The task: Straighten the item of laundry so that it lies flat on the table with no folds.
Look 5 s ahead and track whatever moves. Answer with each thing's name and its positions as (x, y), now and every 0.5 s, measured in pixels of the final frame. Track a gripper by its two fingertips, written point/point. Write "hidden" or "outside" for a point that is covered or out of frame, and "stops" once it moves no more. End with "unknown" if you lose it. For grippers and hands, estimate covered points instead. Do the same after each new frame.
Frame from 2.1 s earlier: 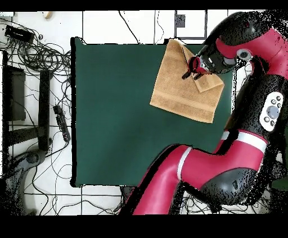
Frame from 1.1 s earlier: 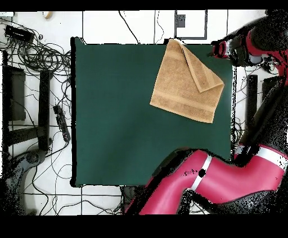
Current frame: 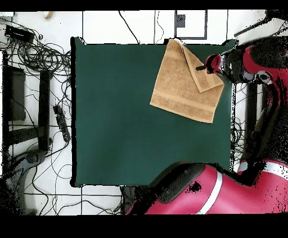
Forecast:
gripper: (202, 67)/(210, 70) (198, 65)/(207, 67) (190, 69)/(199, 71) (179, 70)/(187, 72) (171, 70)/(180, 72) (163, 74)/(171, 76) (156, 80)/(163, 83) (160, 82)/(167, 85) (164, 86)/(171, 89) stops

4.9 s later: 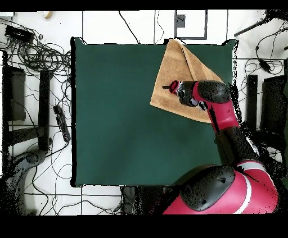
gripper: (165, 86)/(170, 90) (164, 86)/(170, 90) (163, 87)/(169, 90) (162, 90)/(168, 92) (153, 106)/(160, 108) (148, 121)/(154, 123) (149, 123)/(156, 125) (157, 122)/(164, 124) (168, 114)/(176, 116) (183, 103)/(190, 104) (183, 97)/(190, 98)

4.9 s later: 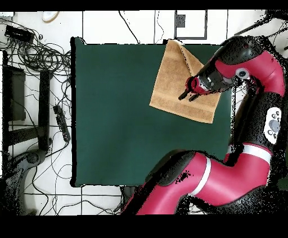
gripper: (183, 98)/(191, 99) (180, 96)/(187, 97) (173, 95)/(181, 96) (169, 91)/(176, 93) (165, 81)/(172, 83) (161, 77)/(169, 79) (160, 80)/(167, 82) (160, 85)/(167, 87) (159, 91)/(166, 94) (157, 91)/(164, 93) (156, 89)/(163, 92)

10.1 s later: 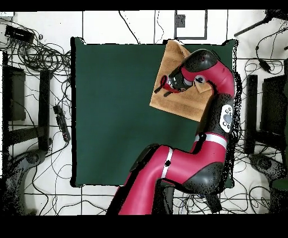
gripper: (157, 92)/(164, 94) (156, 93)/(163, 96) (155, 96)/(161, 99) (146, 112)/(153, 116) (152, 112)/(159, 116) (173, 97)/(180, 101) (195, 83)/(203, 86) (197, 74)/(205, 77) (191, 69)/(198, 73) (182, 66)/(188, 71) (175, 59)/(180, 64)

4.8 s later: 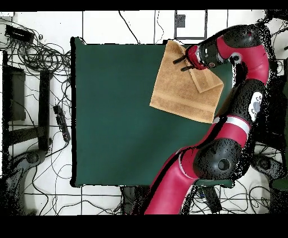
gripper: (177, 62)/(183, 67) (173, 56)/(178, 62) (172, 53)/(177, 60) (164, 59)/(169, 65) (146, 66)/(152, 72) (146, 76)/(153, 80) (159, 80)/(166, 83) (170, 79)/(178, 83) (165, 74)/(173, 80) (166, 71)/(173, 77) (177, 64)/(185, 69)

